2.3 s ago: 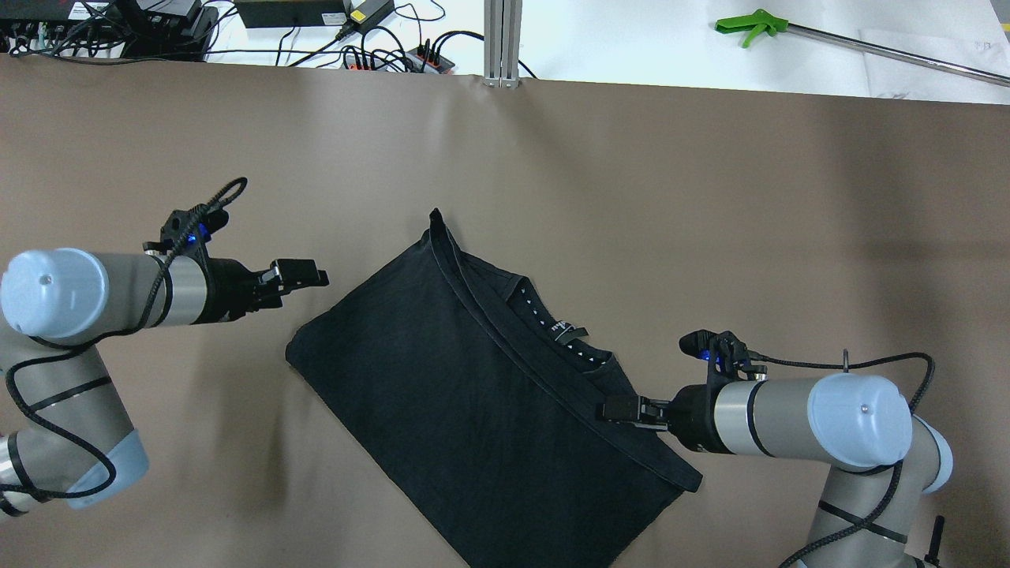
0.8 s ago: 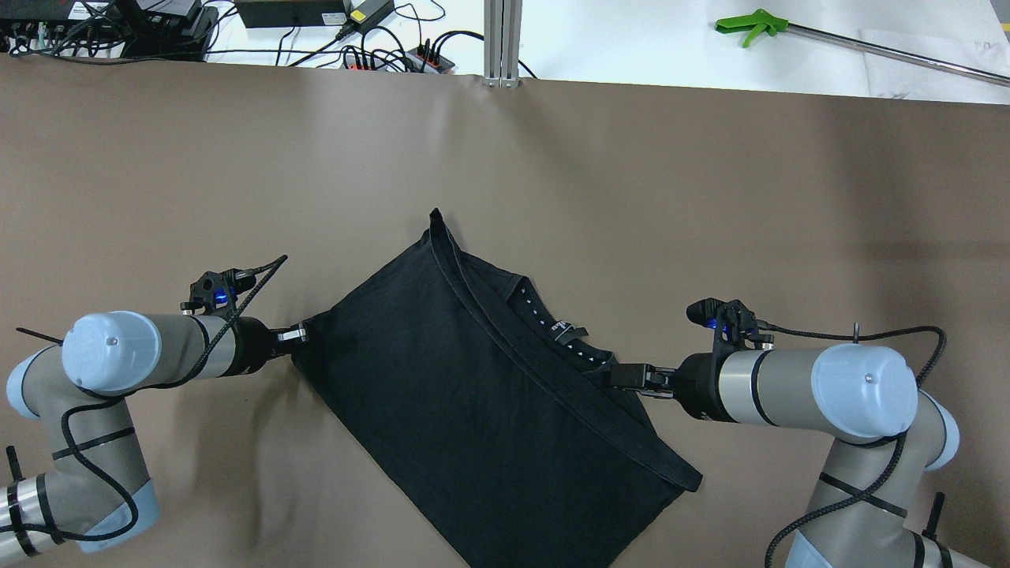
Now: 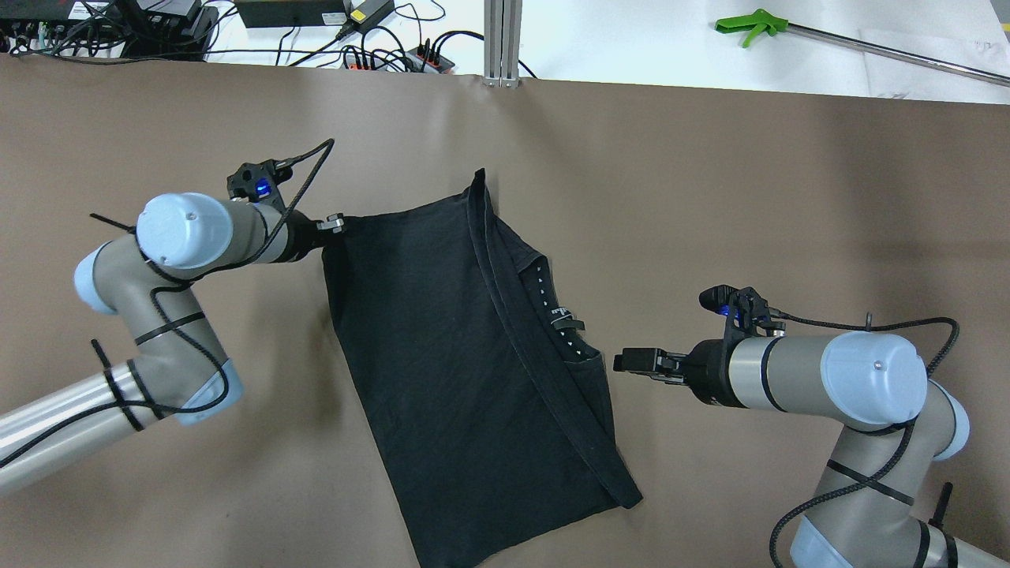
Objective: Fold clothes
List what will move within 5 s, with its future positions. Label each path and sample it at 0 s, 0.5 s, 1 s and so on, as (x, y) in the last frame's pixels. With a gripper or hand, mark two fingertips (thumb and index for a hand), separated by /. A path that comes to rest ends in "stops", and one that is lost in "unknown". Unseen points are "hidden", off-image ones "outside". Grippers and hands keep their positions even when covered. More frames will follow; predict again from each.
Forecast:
black shirt: (472, 369) (470, 352) (467, 331) stops
robot's left gripper: (329, 249)/(330, 248) (390, 174)/(392, 174) (389, 152)/(395, 150) (359, 131)/(397, 115) (330, 140)/(377, 123) (329, 139)/(376, 122) (325, 139)/(372, 122) (323, 140)/(370, 124) stops
robot's right gripper: (617, 357)/(664, 369) (619, 354)/(666, 367) (617, 351)/(664, 364) (584, 311)/(637, 322) (566, 295)/(621, 301) (535, 416)/(589, 402) (542, 486)/(590, 465) (536, 506)/(579, 485) (545, 500)/(575, 485) (560, 488)/(562, 487) (569, 482)/(569, 482)

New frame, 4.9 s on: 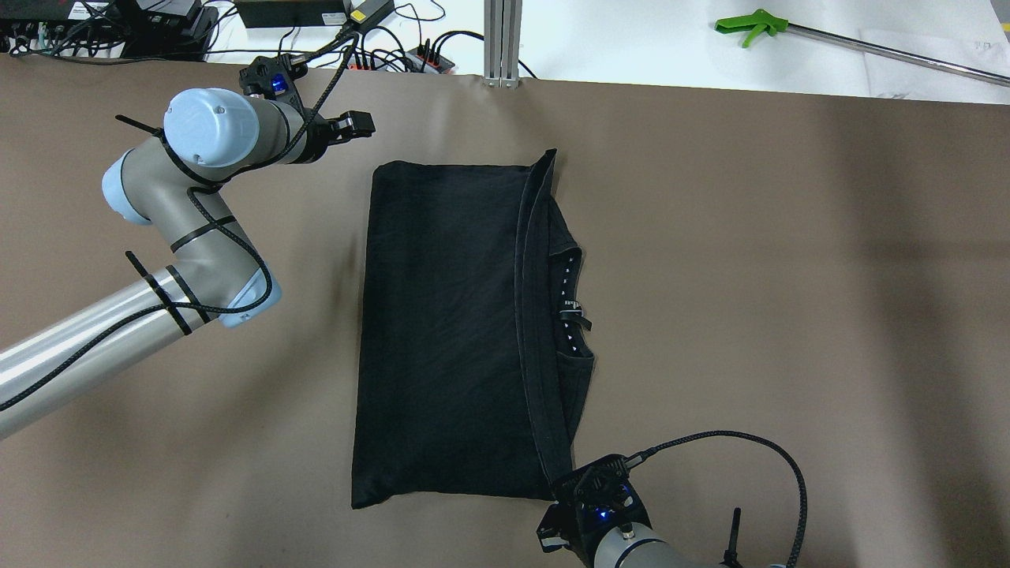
black shirt: (467, 331) (469, 334) (482, 356) (486, 365) (488, 365) (494, 359) (504, 362) (515, 370) stops
robot's right gripper: (562, 486)/(562, 486) (588, 483)/(589, 483) (608, 524)/(608, 524) (620, 528)/(620, 528) (617, 474)/(617, 474) (644, 450)/(645, 450) (668, 496)/(668, 496) (685, 514)/(685, 514) (658, 468)/(689, 481) (590, 337)/(646, 347) (545, 260)/(600, 263)

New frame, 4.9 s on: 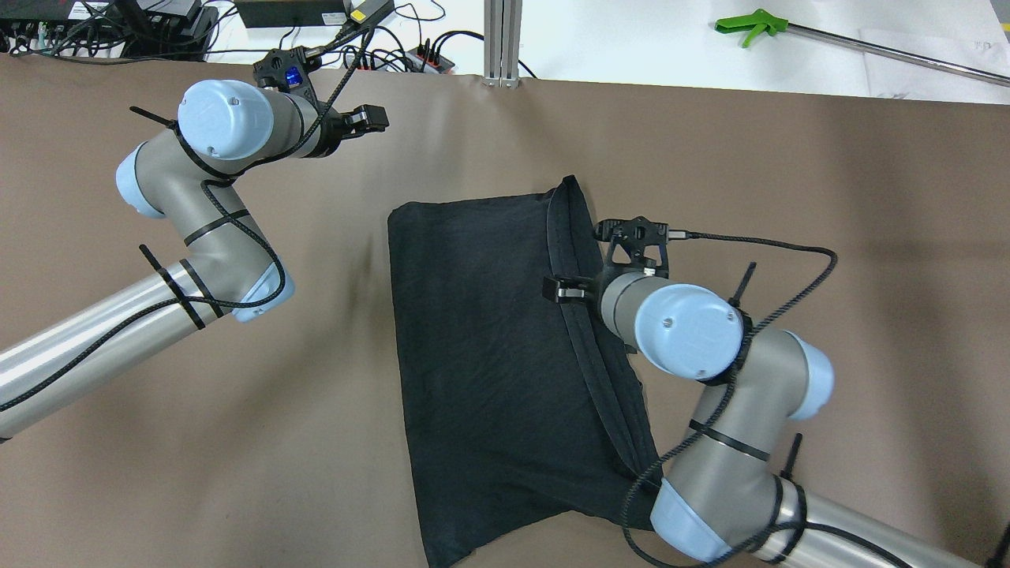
black shirt: (516, 371) (516, 371) (516, 371) (516, 371) (516, 371) (516, 371) (516, 371) (516, 371) (516, 371) (525, 362) (533, 352)
human hand: outside (780, 16)/(770, 27) (763, 14)/(752, 30) (750, 22)/(740, 37) (750, 24)/(740, 38) (750, 24)/(740, 39) (751, 28)/(743, 43) (751, 28)/(743, 44) (753, 28)/(745, 44) (768, 25)/(758, 38) (765, 27)/(756, 43)
robot's right gripper: (557, 276)/(613, 279) (517, 227)/(569, 227) (516, 213)/(560, 211) (538, 193)/(569, 190) (546, 190)/(562, 189) (555, 189)/(555, 189) (542, 184)/(557, 183) (539, 191)/(572, 187) (561, 188)/(564, 187) (598, 175)/(599, 175) (610, 168)/(614, 167)

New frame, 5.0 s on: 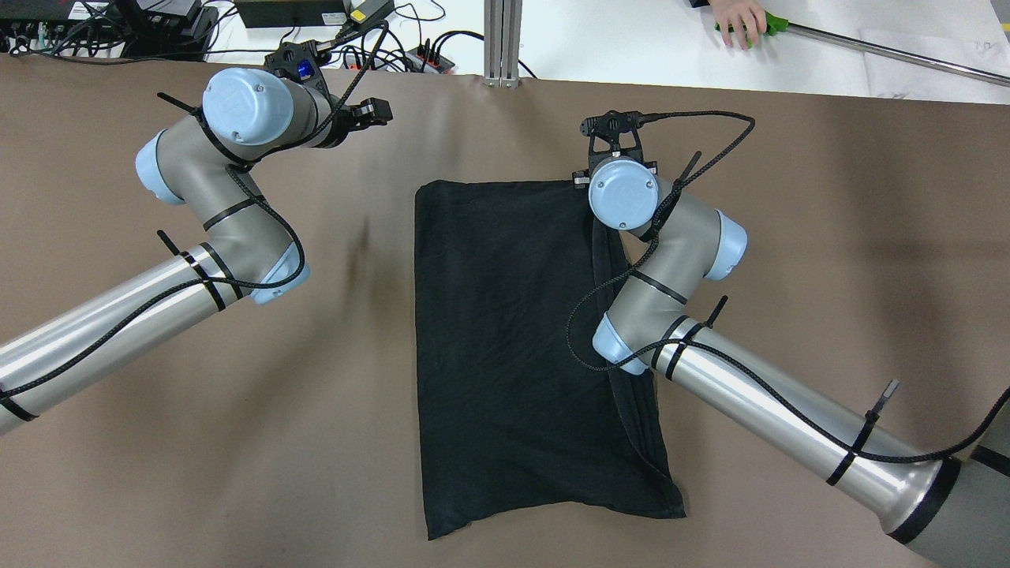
robot's left gripper: (333, 136)/(379, 121) (336, 131)/(383, 116) (336, 131)/(383, 115) (337, 131)/(383, 115) (340, 128)/(387, 112) (342, 127)/(389, 111) stops
robot's right gripper: (610, 168)/(614, 167) (588, 197)/(634, 191) (584, 234)/(629, 231) (622, 217)/(640, 214) (632, 223)/(649, 220) (579, 244)/(629, 243) (582, 264)/(632, 262) (610, 278)/(661, 276) (597, 271)/(648, 268) (589, 259)/(640, 255) (618, 258)/(667, 250)

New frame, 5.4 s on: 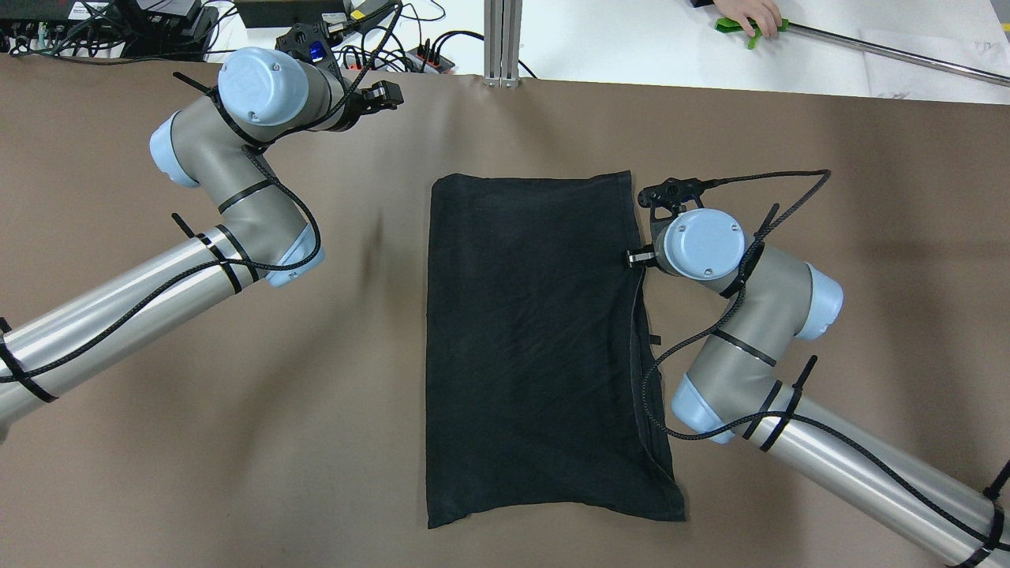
metal grabber tool with green handle: (860, 46) (863, 42) (865, 39) (870, 36) (874, 23) (773, 6) hidden hidden hidden hidden hidden
human hand: (781, 22)/(772, 36) (783, 16)/(770, 29) (784, 11)/(769, 22) (784, 6)/(770, 17) (782, 3)/(770, 11) outside outside outside outside outside outside
robot's right gripper: (640, 255)/(690, 245) (640, 258)/(691, 250) (616, 283)/(667, 278) (638, 301)/(690, 294) (673, 295)/(726, 286) (575, 290)/(628, 299) (563, 364)/(613, 378) (614, 395)/(660, 409) (619, 392)/(665, 407) (629, 387)/(676, 404) (595, 409)/(641, 432)

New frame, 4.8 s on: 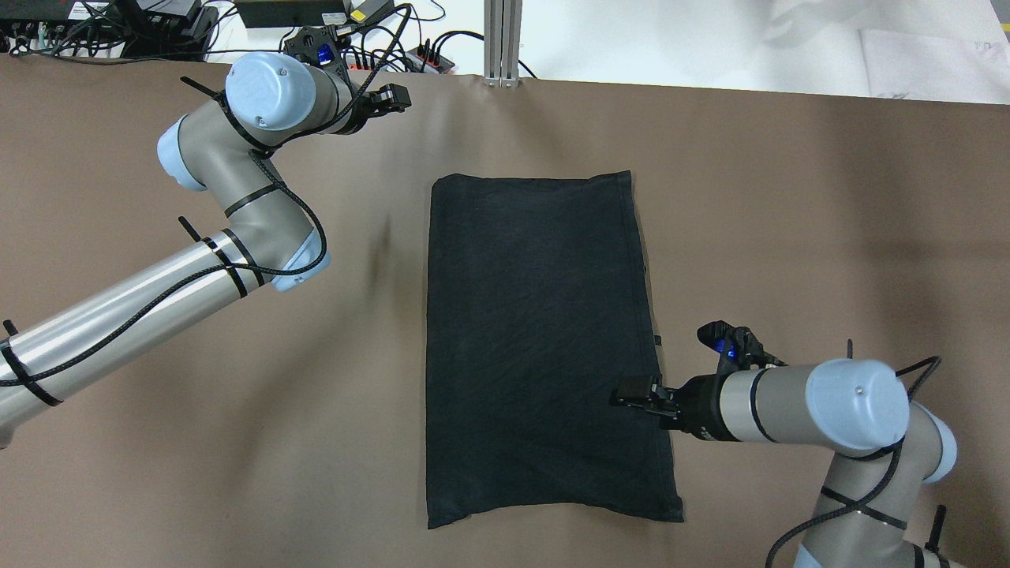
black shirt: (543, 349) (543, 349) (543, 349) (535, 347) (524, 342) (518, 335) stops
robot's left gripper: (350, 121)/(397, 106) (351, 122)/(398, 107) (350, 123)/(397, 108) (347, 125)/(394, 110) (348, 125)/(395, 110) (353, 127)/(400, 111) (371, 141)/(417, 120) (358, 256)/(400, 225) (340, 393)/(382, 368) (352, 468)/(396, 448) (371, 476)/(414, 458)
robot's right gripper: (614, 392)/(660, 414) (590, 421)/(635, 445) (595, 443)/(640, 467) (568, 458)/(614, 480) (552, 453)/(583, 467) (565, 448)/(569, 449) (556, 438)/(559, 440) stops

